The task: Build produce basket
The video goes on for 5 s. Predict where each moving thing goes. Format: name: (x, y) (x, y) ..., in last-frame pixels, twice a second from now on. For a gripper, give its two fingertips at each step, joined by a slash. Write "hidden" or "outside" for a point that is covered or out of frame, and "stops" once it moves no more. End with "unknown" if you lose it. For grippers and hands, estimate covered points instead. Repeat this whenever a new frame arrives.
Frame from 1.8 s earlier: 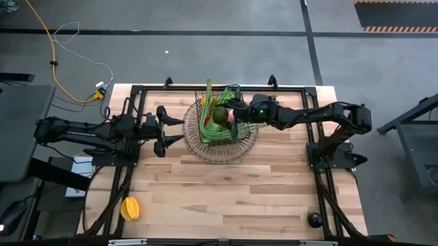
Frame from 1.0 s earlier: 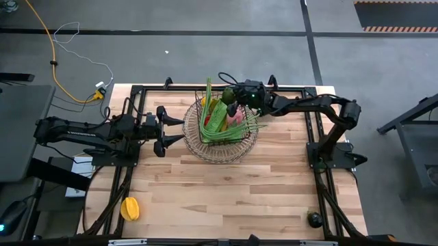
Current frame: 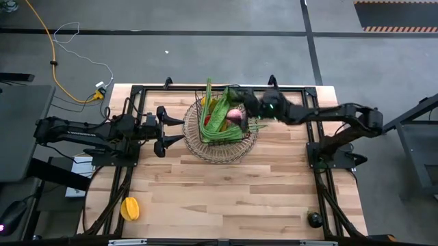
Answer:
yellow star fruit: (130, 208) (130, 208) (130, 208) (130, 208) (130, 210) (130, 212) (130, 213) (134, 213) (139, 211) (143, 210) hidden
robot's left gripper: (185, 122)/(185, 135) (185, 122)/(185, 135) (187, 126)/(186, 138) (174, 177)/(168, 189) (150, 194)/(140, 204) (139, 201)/(128, 210) (137, 203)/(128, 209) (136, 206)/(136, 206) (159, 199)/(159, 199) (155, 196)/(151, 201) (141, 205)/(132, 217)
robot's right gripper: (224, 115)/(228, 100) (238, 128)/(239, 111) (237, 129)/(238, 111) stops

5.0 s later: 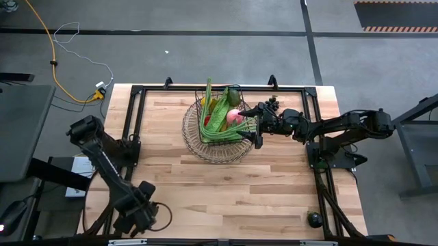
yellow star fruit: hidden hidden (144, 203) (168, 184) (201, 152) (197, 134) (201, 123) (218, 99) (218, 101) (216, 104) (216, 104)
robot's left gripper: (141, 205)/(132, 217) (143, 201)/(136, 212) (142, 204)/(140, 207) (164, 186)/(163, 186) (200, 149)/(200, 149) (193, 136)/(193, 136) (197, 123)/(197, 123) (216, 101)/(216, 101) (211, 97)/(215, 104) (204, 109)/(208, 120) (187, 121)/(189, 133)

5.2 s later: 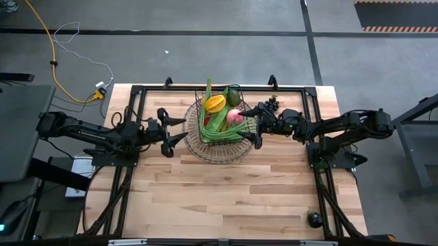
dark grape bunch: (268, 107) (268, 107) (268, 107) (268, 107) (268, 107) (274, 89) (271, 80) (257, 91) (241, 106) (224, 121) (220, 125)
robot's right gripper: (236, 131)/(237, 114) (247, 97)/(261, 92) (267, 96)/(281, 98) (269, 96)/(280, 99) (275, 96)/(277, 96) (275, 78)/(275, 78) (271, 69)/(271, 69) (246, 79)/(246, 79) (224, 109)/(224, 109) (217, 118)/(217, 118) (217, 122)/(218, 119)

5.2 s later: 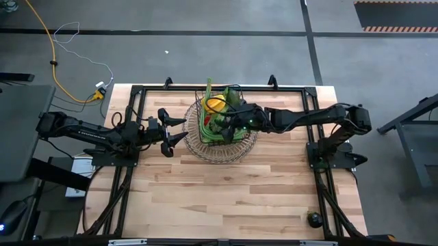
dark round mangosteen: (315, 220) (315, 220) (315, 220) (315, 220) (315, 220) (316, 219) (316, 219) hidden (235, 157) (235, 140) (236, 124)
robot's left gripper: (187, 121)/(188, 132) (187, 122)/(189, 133) (188, 125)/(190, 136) (190, 133)/(189, 145) (190, 132)/(189, 144) (191, 132)/(189, 143) (191, 132)/(189, 143) (190, 131)/(190, 142) (190, 129)/(189, 141) (187, 120)/(189, 132) (187, 119)/(189, 130)
robot's right gripper: (216, 122)/(220, 115) (241, 137)/(245, 124) (284, 188)/(294, 178) (299, 214)/(312, 206) (309, 220)/(320, 210) (312, 223)/(323, 213) (314, 222)/(322, 214) (276, 218)/(281, 211) (235, 163)/(236, 152) (231, 124)/(233, 115) (234, 120)/(236, 111)

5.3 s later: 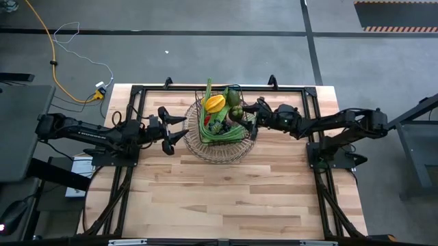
dark round mangosteen: (236, 113) (236, 114) (233, 118) (235, 120) stops
robot's left gripper: (187, 118)/(189, 130) (187, 119)/(189, 130) (187, 119)/(189, 130) (187, 119)/(189, 130) (187, 119)/(189, 130) (187, 118)/(189, 129) (187, 118)/(189, 129) (170, 121)/(172, 130) (173, 132)/(173, 133) (173, 128)/(173, 128) (173, 128)/(173, 129)
robot's right gripper: (234, 119)/(237, 109) (235, 118)/(238, 108) (229, 121)/(234, 109) (228, 119)/(232, 105) (246, 118)/(250, 103) (248, 121)/(251, 105) (248, 121)/(251, 105) (247, 121)/(250, 106) (247, 121)/(250, 106) (253, 118)/(256, 107) (267, 128)/(267, 127)

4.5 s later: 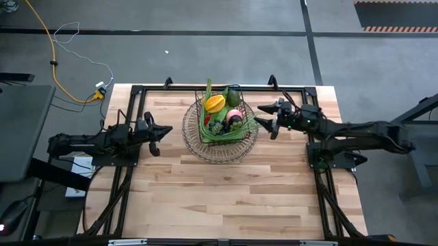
robot's right gripper: (253, 118)/(256, 107) (267, 128)/(267, 127) (275, 134)/(275, 134) (279, 134)/(279, 134) (274, 143)/(274, 143) stops

